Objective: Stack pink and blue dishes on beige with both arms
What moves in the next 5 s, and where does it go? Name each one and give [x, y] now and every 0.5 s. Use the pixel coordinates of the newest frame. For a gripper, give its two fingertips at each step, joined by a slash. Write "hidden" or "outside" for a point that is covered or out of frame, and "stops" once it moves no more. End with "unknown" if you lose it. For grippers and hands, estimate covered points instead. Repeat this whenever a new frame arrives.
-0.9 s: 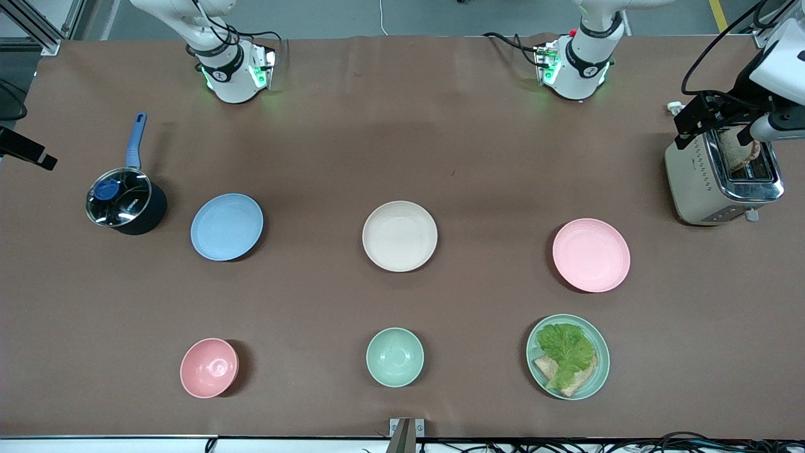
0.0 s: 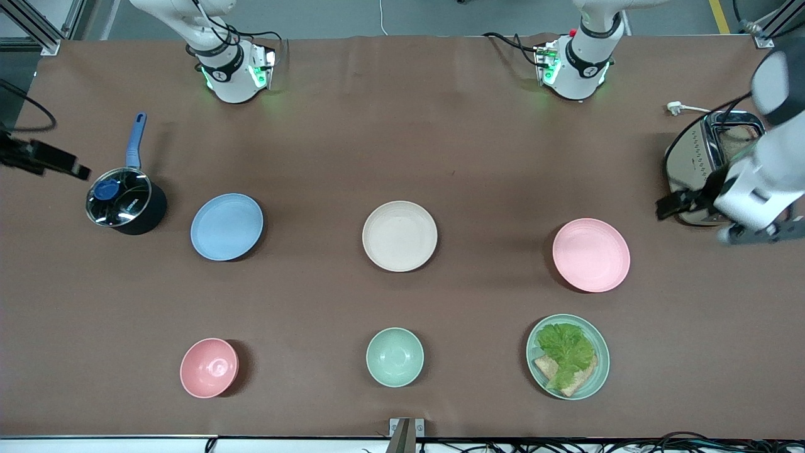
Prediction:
pink plate: [591, 254] [591, 254] [591, 254] [591, 254] [559, 250] [489, 235] [434, 228] [409, 232] [402, 235] stops
blue plate: [228, 226] [228, 226] [228, 226] [228, 226] [229, 226] [218, 224] [197, 219] [240, 225] [313, 232] [375, 229] [394, 229]
robot's left gripper: [661, 215]/[707, 210] [646, 244]/[684, 245] [625, 256]/[656, 258] [618, 255]/[632, 256] [603, 254]/[605, 254] [524, 235]/[525, 235] [460, 218]/[462, 218] [443, 227]/[446, 227] [444, 239]/[464, 236] [551, 250]/[595, 236] [652, 206]/[708, 197]
robot's right gripper: [45, 170]/[86, 175] [120, 234]/[155, 227] [168, 247]/[196, 235] [186, 253]/[209, 239] [199, 247]/[208, 242] [198, 242]/[199, 241] [140, 227]/[142, 226] [202, 231]/[204, 231] [275, 236]/[277, 237] [337, 228]/[338, 228] [359, 227]/[360, 227]

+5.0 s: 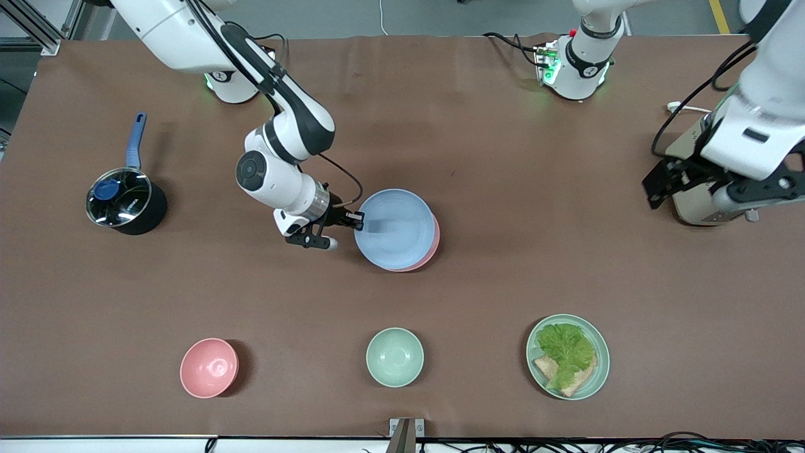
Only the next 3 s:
robot's left gripper: [654, 203]/[711, 196] [690, 158]/[751, 156] [701, 150]/[763, 150] [694, 149]/[754, 150] [685, 148]/[742, 149] [683, 146]/[739, 146] [678, 143]/[735, 143]
robot's right gripper: [359, 227]/[361, 227] [363, 226]/[365, 226] [353, 229]/[368, 231] [282, 223]/[317, 224] [114, 198]/[156, 208] [12, 163]/[62, 174] [12, 162]/[63, 172]

